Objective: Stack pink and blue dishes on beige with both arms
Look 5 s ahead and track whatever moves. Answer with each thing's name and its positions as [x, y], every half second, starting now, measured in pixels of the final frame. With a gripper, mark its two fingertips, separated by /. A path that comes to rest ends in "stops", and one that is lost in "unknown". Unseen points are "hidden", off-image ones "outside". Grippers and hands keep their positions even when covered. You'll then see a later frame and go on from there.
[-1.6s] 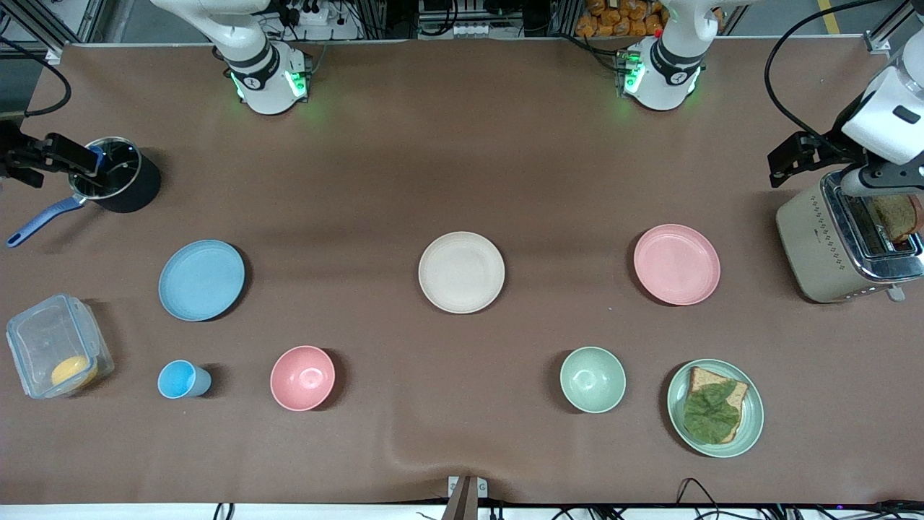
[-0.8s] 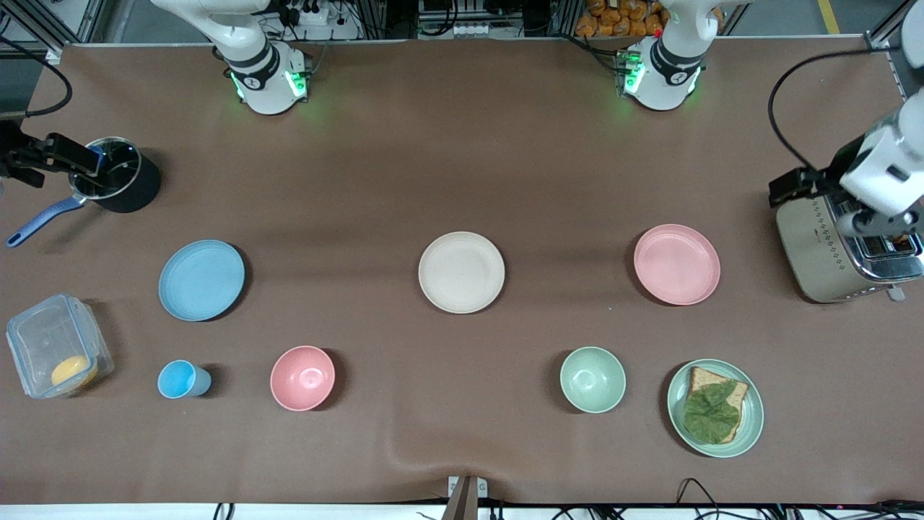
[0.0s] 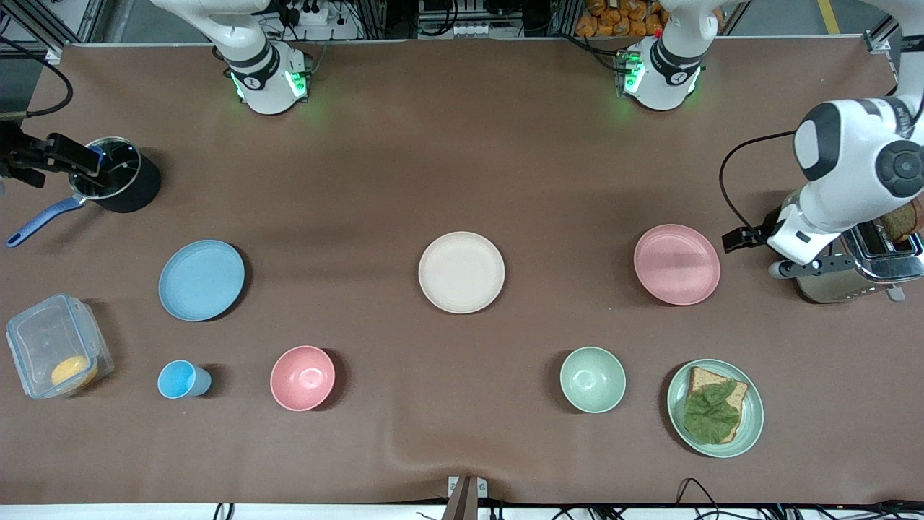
pink plate: [677, 264] [677, 264] [677, 264] [678, 271] [663, 275] [627, 268] [589, 262] [583, 261] [583, 261] [581, 260] [568, 257]
blue plate: [202, 280] [202, 280] [202, 280] [202, 280] [202, 280] [202, 280] [202, 280] [205, 281] [209, 282] [214, 280] [226, 276]
robot's left gripper: [727, 250]/[770, 245] [714, 266]/[751, 260] [706, 274]/[729, 270] [713, 273]/[716, 272] [723, 272]/[724, 272] [654, 257]/[656, 256] [628, 251]/[629, 251] [628, 251]/[630, 251] [626, 249]/[628, 249] [626, 249]/[628, 249] [618, 247]/[620, 246]
robot's right gripper: [47, 182]/[105, 181] [49, 183]/[106, 181] [54, 188]/[111, 186] [90, 224]/[140, 223] [103, 267]/[144, 272] [127, 281]/[163, 284] [152, 277]/[186, 279] [166, 280]/[185, 281] [172, 281]/[177, 281] [172, 276]/[174, 276] [178, 272]/[180, 272]

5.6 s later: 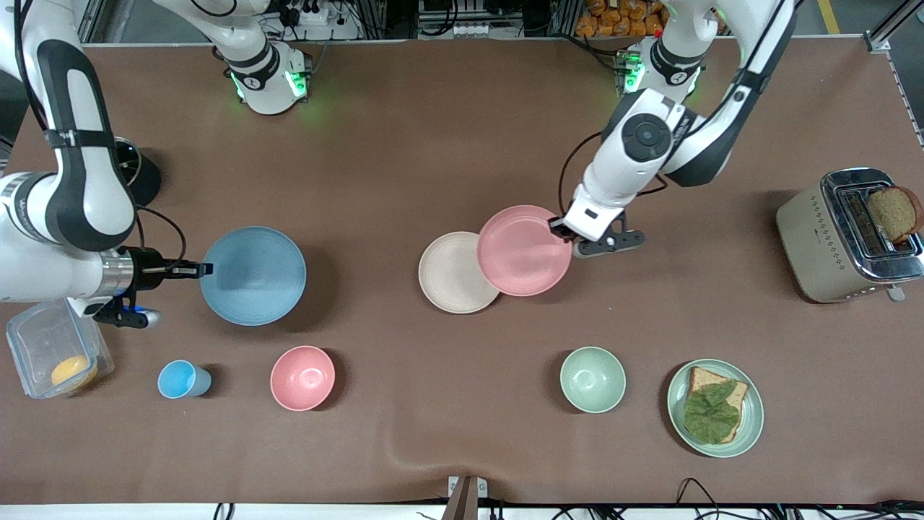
pink plate: [524, 250] [485, 248] [468, 256] [461, 259] [463, 262] [462, 265] stops
blue plate: [253, 276] [277, 279] [278, 279] [282, 279] [294, 277] [302, 277] [307, 278] [318, 279] [360, 273] [408, 265] [442, 258]
robot's left gripper: [563, 240]/[565, 239] [524, 238]/[526, 238] [506, 245]/[508, 245] [500, 251]/[501, 250] [503, 254]/[505, 254] [500, 257]/[502, 257] [496, 260]/[506, 259] [533, 293]/[572, 283] [639, 300]/[684, 283] [734, 270]/[789, 258] [768, 237]/[828, 224]
robot's right gripper: [210, 268]/[212, 268] [232, 269]/[234, 269] [232, 269]/[234, 269] [237, 268]/[239, 268] [250, 265]/[252, 265] [257, 264]/[260, 264] [261, 265]/[263, 265] [272, 264]/[274, 265] [321, 258]/[324, 258] [382, 246]/[384, 247] [400, 241]/[402, 241]

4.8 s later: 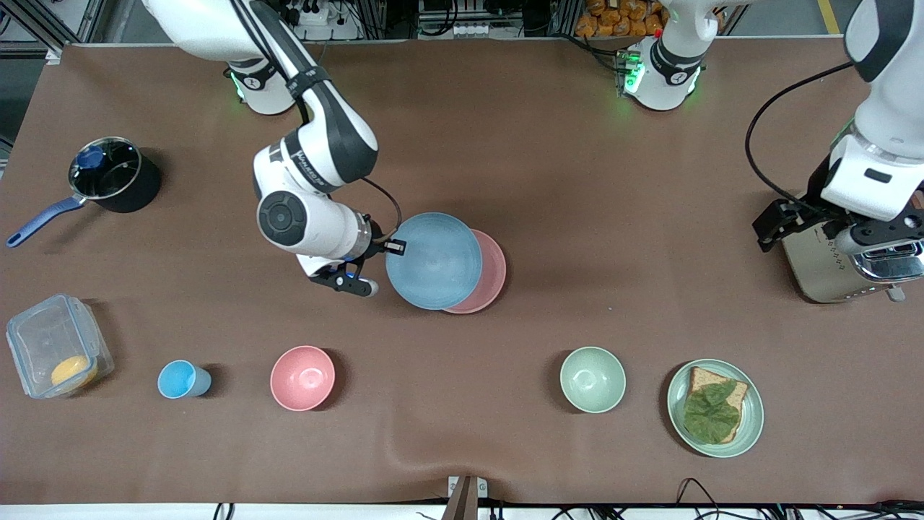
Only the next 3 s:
blue plate: [433, 261] [451, 254] [463, 260] [463, 267] stops
robot's left gripper: [764, 248]/[823, 236] [762, 232]/[824, 221] [750, 221]/[810, 210] [761, 212]/[818, 204] [760, 207]/[818, 199] stops
robot's right gripper: [392, 245]/[394, 246] [409, 239]/[411, 240] [424, 244]/[426, 245] [425, 251]/[427, 252] [407, 252]/[433, 259] [320, 276]/[356, 285] [278, 270]/[314, 273]

